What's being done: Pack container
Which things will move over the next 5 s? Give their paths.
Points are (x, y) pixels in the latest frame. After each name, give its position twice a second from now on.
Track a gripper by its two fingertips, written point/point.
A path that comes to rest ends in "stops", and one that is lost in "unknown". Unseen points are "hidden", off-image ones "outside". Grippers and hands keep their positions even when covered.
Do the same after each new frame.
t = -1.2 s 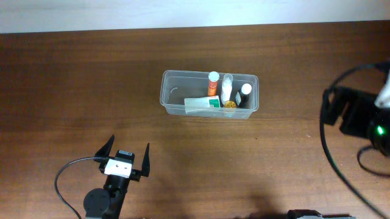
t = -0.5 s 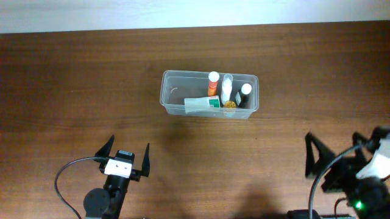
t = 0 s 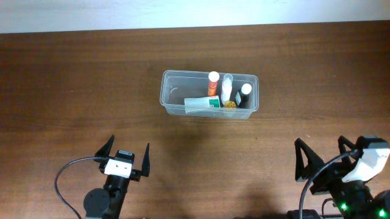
robot's right gripper: (298, 140)/(336, 138) (289, 144)/(324, 137) (284, 138)/(317, 130) (294, 134)/(330, 124) (298, 134)/(335, 123) (296, 129)/(331, 121) (298, 128)/(333, 121) (299, 128)/(334, 121) (289, 127)/(322, 121) (289, 127)/(323, 121) (290, 129)/(326, 123)

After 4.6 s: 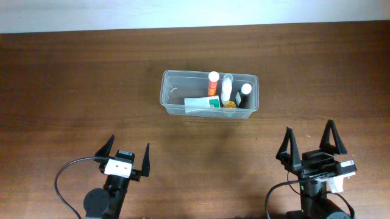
robot's right gripper: (291, 128)/(326, 122) (289, 128)/(324, 122) (274, 129)/(306, 126) (271, 134)/(302, 132) stops

